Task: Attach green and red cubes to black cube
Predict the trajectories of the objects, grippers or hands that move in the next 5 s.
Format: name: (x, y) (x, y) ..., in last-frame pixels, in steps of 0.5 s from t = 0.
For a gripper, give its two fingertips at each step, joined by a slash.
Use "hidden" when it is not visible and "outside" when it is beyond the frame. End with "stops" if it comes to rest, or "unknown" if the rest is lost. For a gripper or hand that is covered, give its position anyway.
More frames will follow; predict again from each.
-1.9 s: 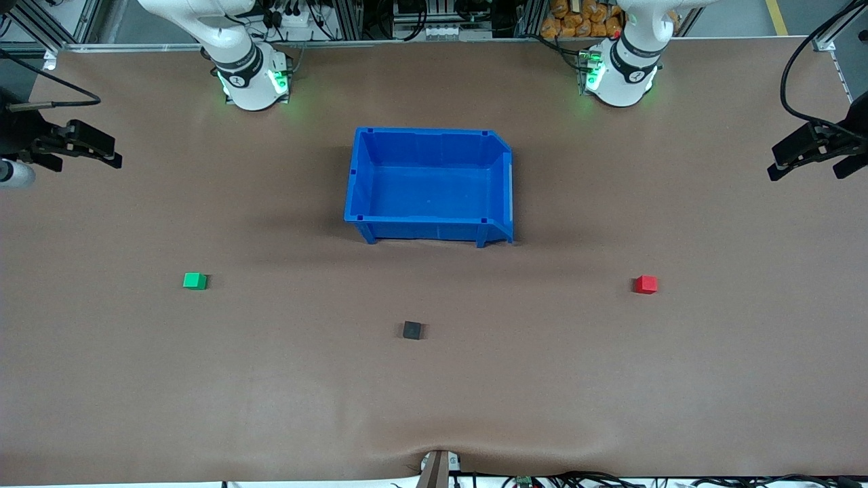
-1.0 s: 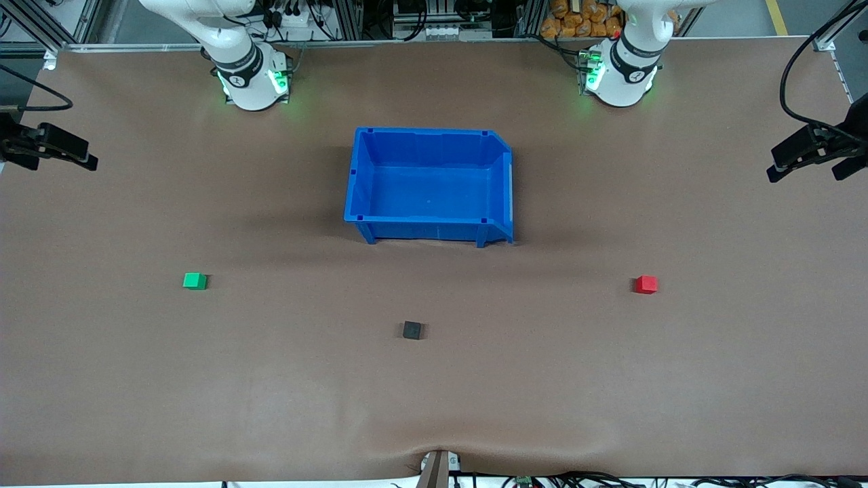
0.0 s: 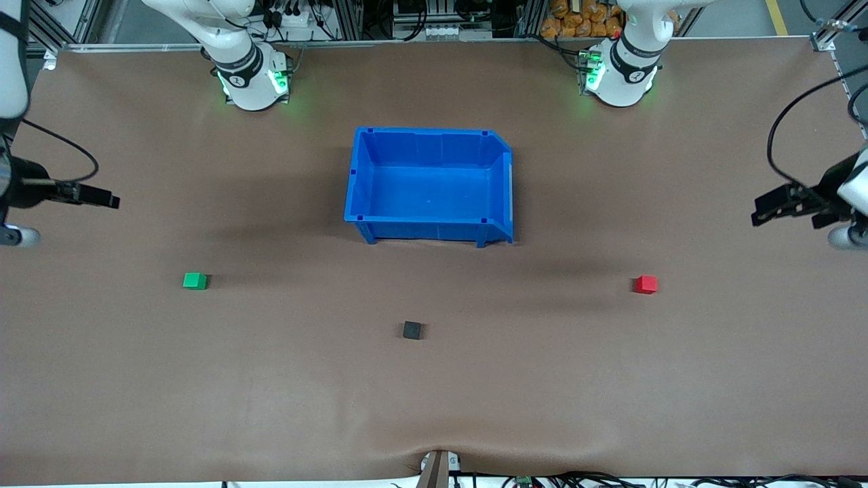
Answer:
robot's left gripper: (757, 226)/(814, 227) (738, 286)/(788, 287) (708, 302)/(751, 299) (665, 300)/(702, 297) (630, 293)/(664, 292) (638, 293)/(673, 295) (635, 288)/(663, 289) (636, 285)/(656, 287) (636, 288)/(658, 290) stops
robot's right gripper: (74, 199)/(118, 204) (103, 229)/(143, 233) (128, 247)/(166, 251) (150, 262)/(187, 265) (170, 275)/(204, 277) (183, 281)/(216, 284) (180, 281)/(213, 281) (189, 278)/(209, 278) stops

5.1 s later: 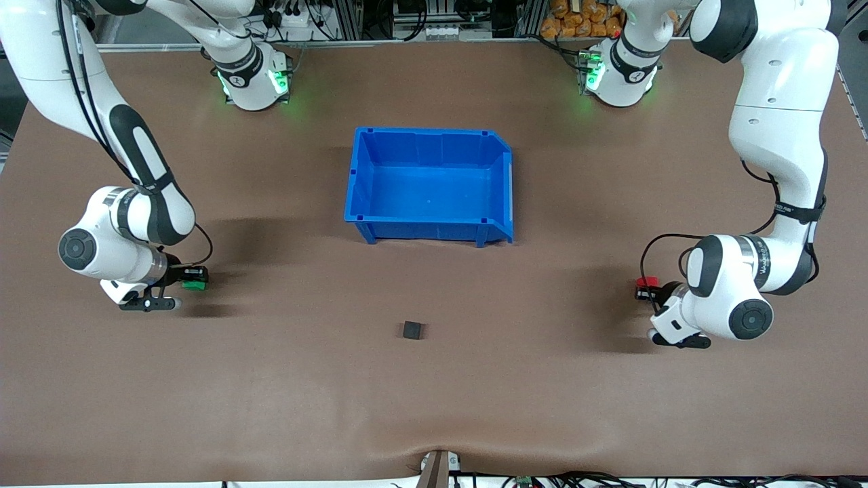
green cube: (195, 281) (191, 285) (172, 304) (173, 322) (207, 322) (245, 328) (269, 343) (269, 349) (287, 350) (304, 354) (326, 350)
red cube: (646, 285) (643, 301) (573, 308) (509, 313) (473, 322) (451, 327) (445, 327) (441, 327) (434, 328) stops
robot's left gripper: (641, 291)/(656, 292) (639, 309)/(653, 305) (568, 316)/(578, 304) (509, 322)/(514, 307) (476, 333)/(477, 318) (452, 334)/(453, 320) (448, 334)/(449, 320) (445, 334)/(445, 320) (436, 335)/(436, 321) stops
robot's right gripper: (190, 278)/(204, 278) (185, 284)/(199, 281) (157, 307)/(170, 296) (165, 332)/(176, 317) (204, 333)/(208, 317) (242, 340)/(243, 323) (271, 356)/(273, 339) (264, 362)/(267, 345) (280, 357)/(284, 340) (296, 364)/(302, 348) (321, 359)/(327, 343)

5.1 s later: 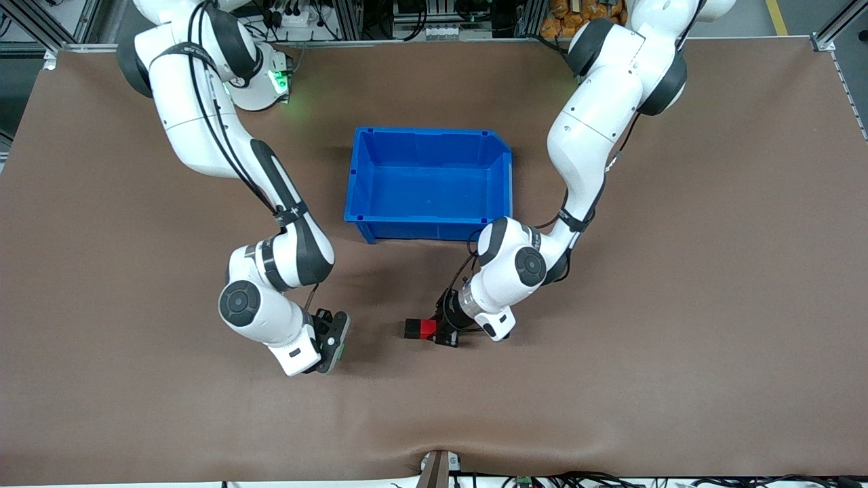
green cube: (334, 348) hidden hidden hidden hidden hidden hidden hidden hidden (397, 327) (397, 327)
robot's left gripper: (431, 337)/(431, 322) (431, 340)/(435, 320) (447, 350)/(452, 316) (465, 352)/(471, 315) (507, 355)/(521, 317) (556, 357)/(582, 325) (615, 350)/(651, 327) (667, 322)/(718, 312) (723, 256)/(783, 246) (779, 177)/(845, 173) (770, 185)/(824, 180)
robot's right gripper: (328, 357)/(333, 342) (342, 352)/(348, 337) (347, 346)/(354, 331) (367, 340)/(372, 326) (377, 340)/(382, 325) (380, 338)/(385, 324) (384, 339)/(390, 324) (392, 334)/(399, 317) (386, 342)/(400, 309) (372, 352)/(388, 318) (313, 348)/(336, 312)

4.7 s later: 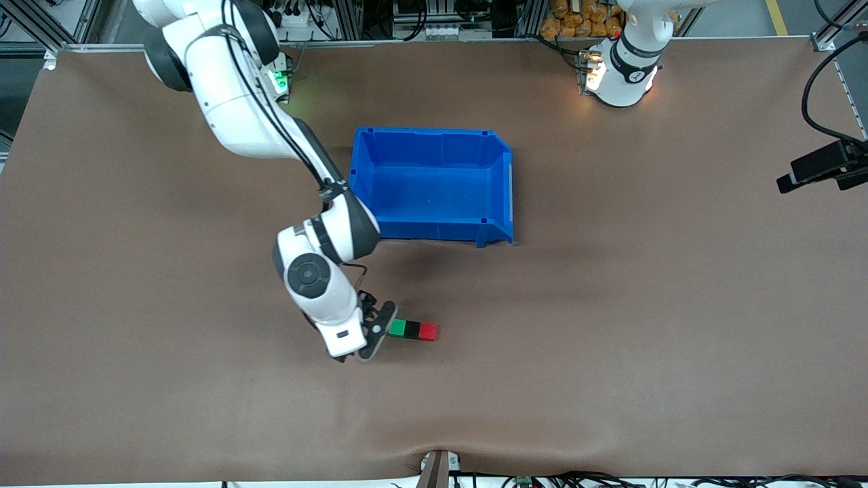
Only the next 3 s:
robot's left gripper: (783, 189)/(839, 185) (757, 170)/(810, 165) (764, 171)/(818, 162) (774, 177)/(829, 167) stops
robot's right gripper: (350, 352)/(369, 318) (285, 342)/(311, 306) (177, 313)/(214, 277) (101, 281)/(147, 251) (60, 228)/(114, 214) (42, 162)/(94, 164) (30, 138)/(82, 142)

